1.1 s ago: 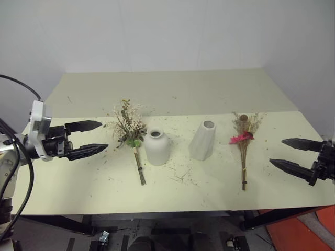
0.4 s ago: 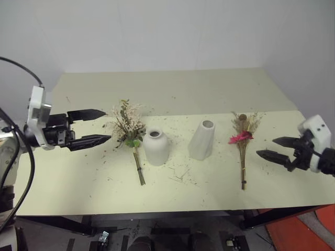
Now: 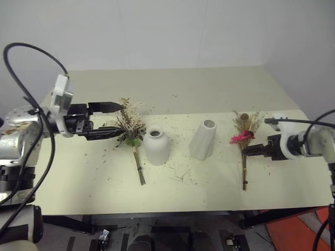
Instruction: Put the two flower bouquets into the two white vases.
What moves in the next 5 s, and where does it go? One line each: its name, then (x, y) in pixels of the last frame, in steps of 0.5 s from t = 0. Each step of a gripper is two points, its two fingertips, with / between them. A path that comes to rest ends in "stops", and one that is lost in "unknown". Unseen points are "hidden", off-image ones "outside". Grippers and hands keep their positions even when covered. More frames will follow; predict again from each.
bouquet with bright pink flowers: (244, 140) (244, 140) (252, 125) (261, 41) (233, 33) (225, 43) (229, 41) (228, 51) (222, 67) (218, 84) (218, 92)
left gripper: (125, 107)/(126, 131) (135, 108)/(136, 131) (134, 109)/(136, 132) (145, 109)/(144, 131) (147, 109)/(145, 131) (147, 109)/(145, 131) (147, 109)/(145, 131) (146, 109)/(145, 131) (145, 109)/(144, 131) (141, 111)/(140, 133) (128, 125)/(132, 144)
right gripper: (246, 149)/(242, 152) (242, 157)/(241, 161) (255, 145)/(253, 147) (239, 82)/(238, 85) (212, 76)/(210, 79) (206, 85)/(204, 88) (208, 85)/(207, 87) (207, 94)/(206, 96) (204, 107)/(201, 111) (211, 118)/(203, 127) (226, 127)/(215, 147)

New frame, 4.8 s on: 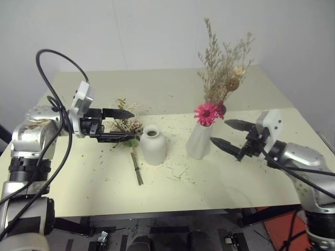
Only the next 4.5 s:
cream bouquet with pale roses: (129, 134) (129, 134) (129, 133) (128, 133) (124, 71) (129, 40) (143, 40) (157, 45) (160, 59) (161, 79)
left gripper: (135, 116)/(135, 137) (118, 139)/(128, 154) (120, 142)/(126, 154) (123, 146)/(124, 154) (125, 101)/(125, 104) (138, 74)/(140, 76) (152, 75)/(155, 78) (163, 80)/(166, 83) (164, 95)/(167, 98) (159, 111)/(163, 117)
right gripper: (224, 121)/(210, 138) (229, 136)/(223, 160) (227, 138)/(223, 163) (225, 139)/(223, 166) (226, 138)/(224, 163) (226, 133)/(223, 158) (231, 133)/(226, 157) (235, 134)/(229, 158) stops

